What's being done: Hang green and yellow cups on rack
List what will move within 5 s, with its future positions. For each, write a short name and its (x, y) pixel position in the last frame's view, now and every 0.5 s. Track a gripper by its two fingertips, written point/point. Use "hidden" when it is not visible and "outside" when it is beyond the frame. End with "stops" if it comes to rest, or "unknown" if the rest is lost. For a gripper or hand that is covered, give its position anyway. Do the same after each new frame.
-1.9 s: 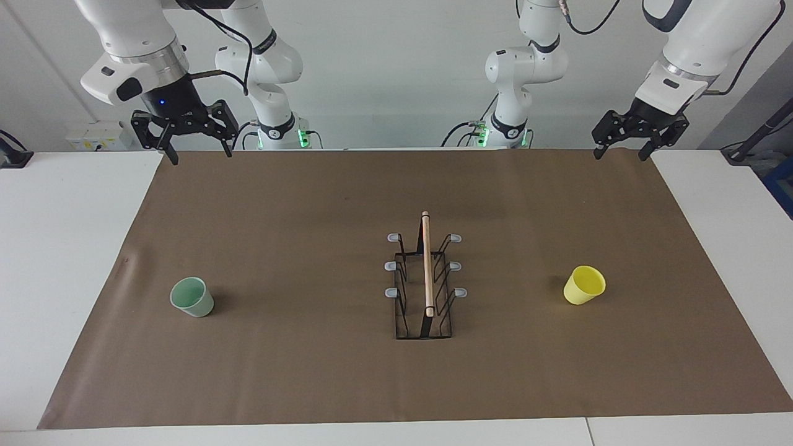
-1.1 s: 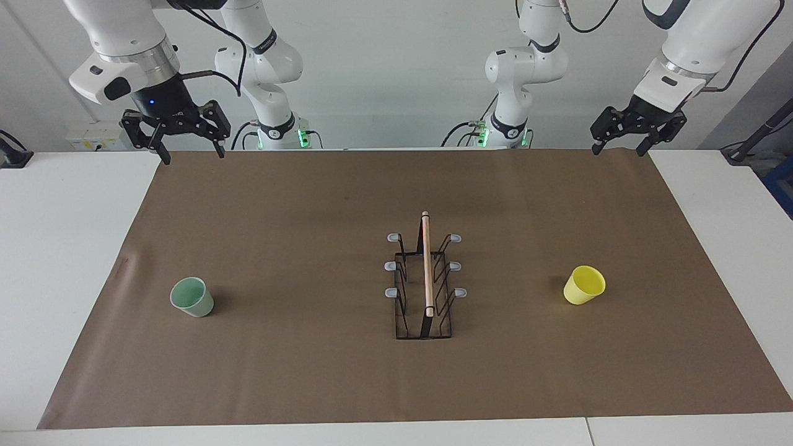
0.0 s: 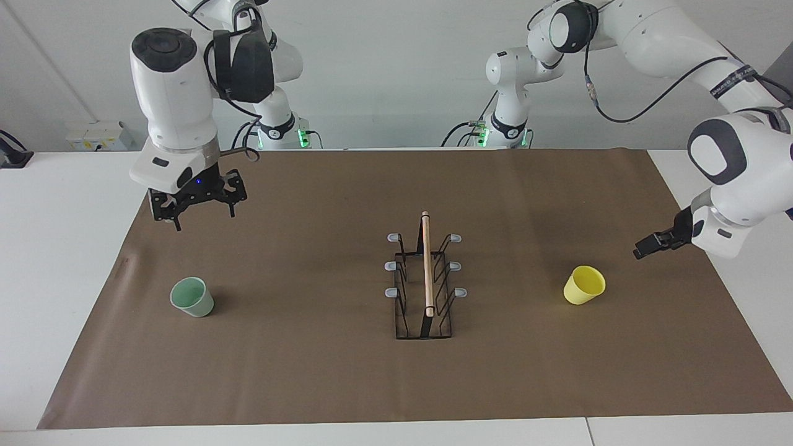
green cup: (192, 297) (192, 297) (192, 297) (192, 297) (192, 297) (192, 297) (189, 298) (186, 299) (185, 297) (175, 292) (171, 291)
robot's left gripper: (639, 255)/(671, 246) (640, 287)/(654, 270) (637, 286)/(624, 261) (637, 275)/(621, 247) (627, 280)/(614, 251) (639, 280)/(622, 251) (647, 279)/(626, 251) (648, 286)/(622, 258) (620, 285)/(596, 258) (612, 293)/(587, 266) (605, 299)/(579, 272)
robot's right gripper: (180, 227)/(229, 215) (169, 265)/(206, 240) (161, 268)/(185, 235) (220, 287)/(224, 253) (249, 310)/(248, 278) (226, 317)/(227, 285) (212, 323)/(208, 292) (204, 321)/(199, 291) (193, 318)/(188, 289) (178, 317)/(174, 295) (178, 317)/(173, 300)

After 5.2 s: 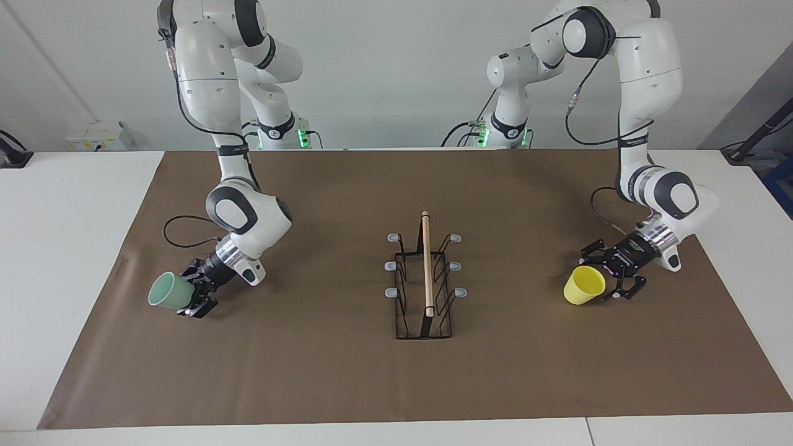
green cup: (172, 291) (185, 276) (226, 251) (285, 232) (320, 214) (336, 210) (365, 214) (387, 222) (394, 239) (398, 247) (396, 251)
yellow cup: (584, 285) (584, 285) (584, 287) (583, 286) (595, 277) (596, 266) (581, 260) (565, 252) (547, 241) (516, 232) (497, 230)
robot's left gripper: (604, 300)/(577, 274) (594, 305)/(567, 279) (588, 306)/(567, 288) (587, 307)/(568, 288) (599, 298)/(587, 279) (610, 286)/(608, 270) (596, 280)/(603, 263) (563, 270)/(575, 251) (544, 261)/(557, 241) (513, 251)/(528, 232) (492, 248)/(508, 230)
robot's right gripper: (179, 317)/(174, 300) (193, 304)/(193, 286) (238, 277)/(246, 260) (298, 256)/(311, 238) (337, 233)/(352, 210) (338, 226)/(352, 201) (363, 225)/(376, 202) (392, 232)/(405, 211) (402, 251)/(414, 232) (405, 259)/(417, 240) (395, 265)/(415, 234)

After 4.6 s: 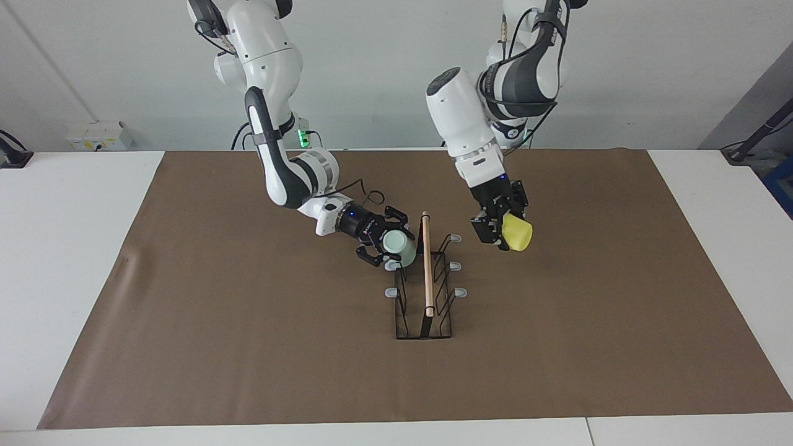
yellow cup: (512, 230) (494, 230) (477, 230) (482, 233) (474, 232) (467, 229) (454, 235) (447, 248) stops
robot's left gripper: (509, 250)/(524, 232) (489, 247)/(505, 230) (476, 249)/(493, 232) (480, 251)/(497, 234) (472, 251)/(489, 234) (465, 247)/(482, 230) (461, 245)/(478, 228) (451, 241)/(474, 219) (486, 229)/(506, 204) (547, 247)/(564, 222) (593, 255)/(611, 233)
robot's right gripper: (405, 260)/(417, 240) (394, 265)/(414, 235) (381, 267)/(399, 238) (331, 278)/(349, 250) (276, 285)/(292, 257) (249, 276)/(259, 245) (233, 264)/(244, 230) (223, 242)/(246, 209) (224, 232)/(255, 203) (222, 227)/(257, 204) (201, 223)/(243, 207)

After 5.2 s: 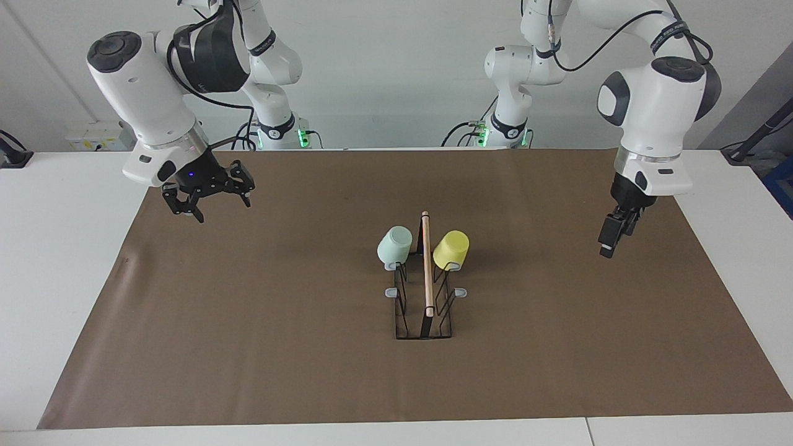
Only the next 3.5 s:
robot's left gripper: (609, 254)/(628, 233) (639, 237)/(662, 222) (636, 193)/(669, 185) (598, 161)/(637, 160) (584, 158)/(624, 159) (588, 155)/(628, 155) stops
robot's right gripper: (204, 219)/(247, 205) (192, 217)/(235, 206) (188, 217)/(232, 206) (183, 209)/(228, 199) (181, 212)/(227, 205) stops

